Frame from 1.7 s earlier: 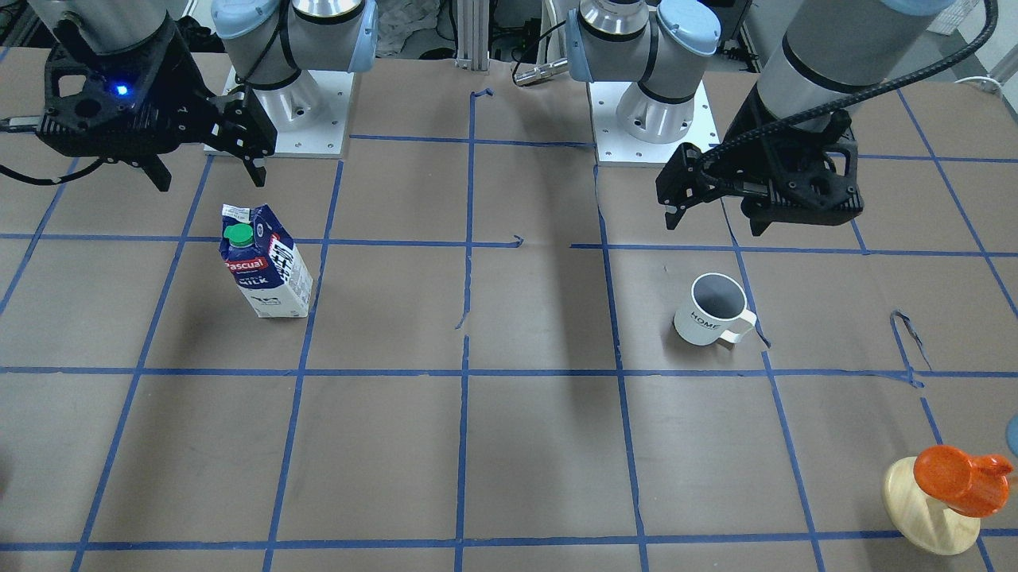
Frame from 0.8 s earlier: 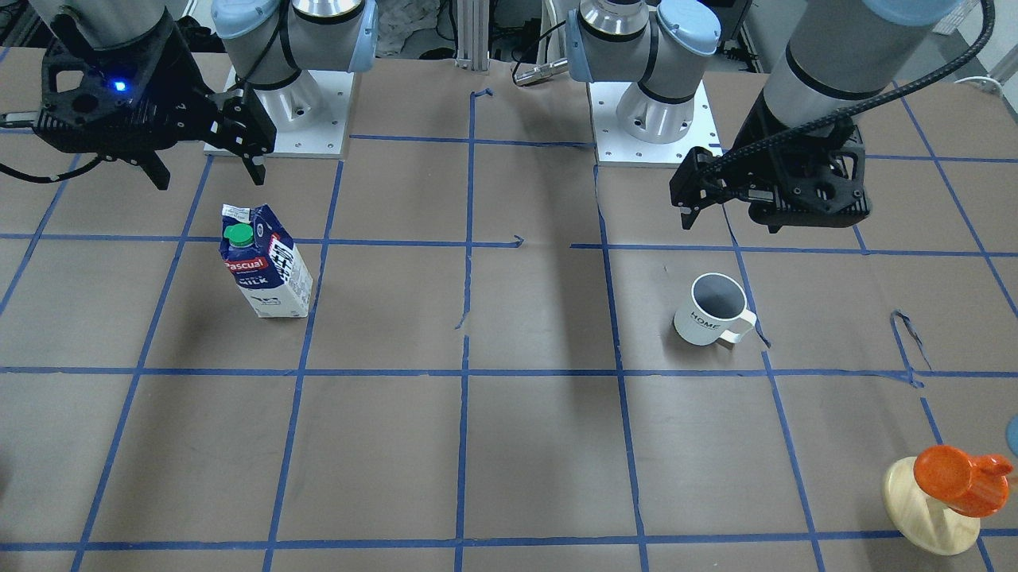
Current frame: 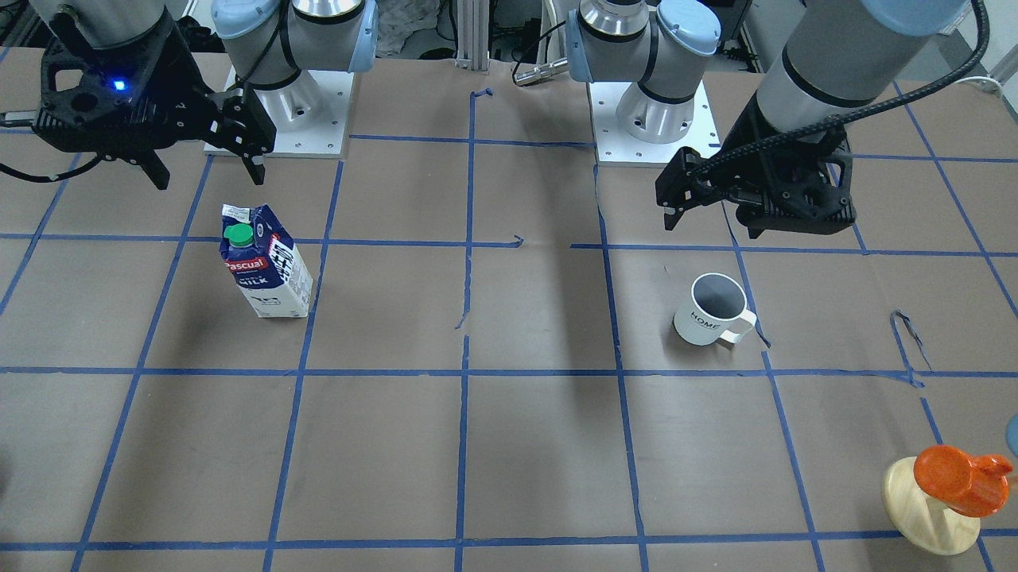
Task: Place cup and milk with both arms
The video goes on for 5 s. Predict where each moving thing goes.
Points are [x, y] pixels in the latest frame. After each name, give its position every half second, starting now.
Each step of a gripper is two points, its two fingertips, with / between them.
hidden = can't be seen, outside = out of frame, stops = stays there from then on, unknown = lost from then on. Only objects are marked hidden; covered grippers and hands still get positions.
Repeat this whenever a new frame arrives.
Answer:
robot's left gripper: [746, 232]/[670, 225] [744, 234]/[669, 227] [741, 236]/[668, 230] [778, 247]/[710, 249] [819, 270]/[764, 281] [823, 276]/[772, 290] [827, 278]/[779, 294] [826, 279]/[779, 295] [812, 285]/[767, 302] [783, 288]/[741, 304] [775, 292]/[733, 307]

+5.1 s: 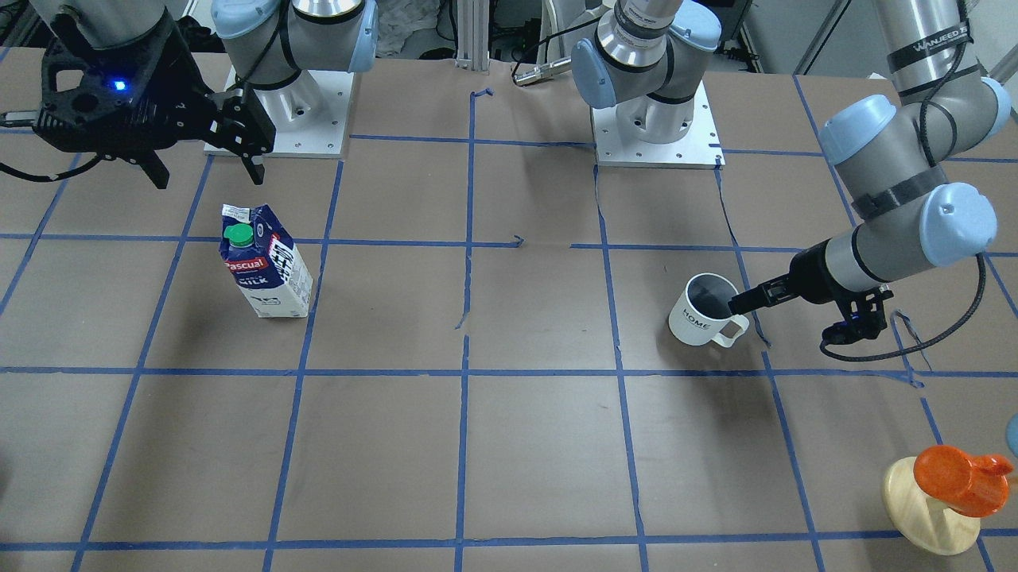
white mug: [705, 310] [707, 312] [713, 317] [717, 329] [704, 356] [607, 374] [544, 380] [500, 381] [466, 383] stops
blue and white milk carton: [266, 264] [266, 264] [266, 264] [266, 264] [266, 264] [266, 264] [266, 264] [266, 264] [269, 273] [285, 309] [301, 345]
robot's left gripper: [772, 293]/[731, 308] [764, 295]/[726, 310] [741, 302]/[735, 305] [746, 309]/[744, 311] [734, 334]/[732, 335] [631, 351]/[628, 353] [548, 364]/[546, 365] [508, 363]/[506, 364] [491, 364]/[488, 366] [507, 354]/[472, 372] [614, 350]/[550, 372]
robot's right gripper: [256, 179]/[168, 182] [256, 179]/[168, 183] [255, 180]/[167, 183] [256, 179]/[168, 182] [256, 179]/[168, 183] [256, 179]/[168, 182] [252, 189]/[167, 193] [261, 232]/[191, 234] [277, 244]/[218, 246] [264, 247]/[238, 248] [252, 283]/[225, 285]

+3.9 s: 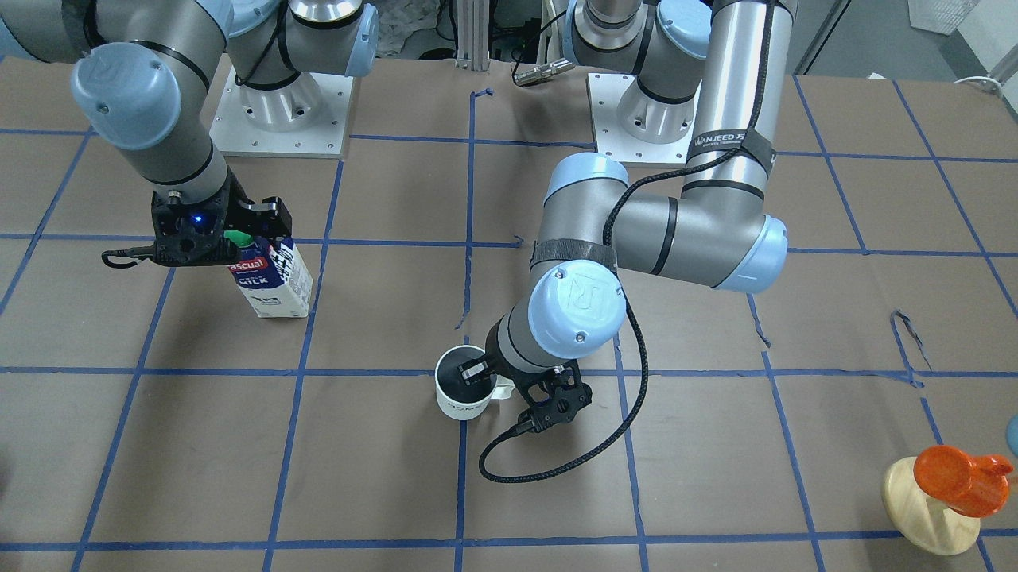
blue and white milk carton: [266, 264] [281, 300] [297, 336] [313, 372] [368, 367] [393, 365] stops
robot's left gripper: [494, 364]/[492, 365] [501, 357]/[473, 371] [578, 352]/[517, 376] [724, 319]/[653, 340] [781, 289]/[714, 314] [770, 273]/[705, 296] [768, 272]/[701, 294] [770, 271]/[702, 291] [773, 263]/[699, 272] [777, 243]/[702, 251] [776, 237]/[701, 245]
robot's right gripper: [276, 244]/[213, 246] [265, 246]/[238, 247] [252, 263]/[226, 265] [311, 340]/[284, 343] [389, 333]/[364, 335] [404, 343]/[380, 344] [411, 344]/[370, 347] [396, 297]/[315, 302] [302, 195]/[216, 203] [289, 162]/[205, 170] [266, 175]/[177, 178]

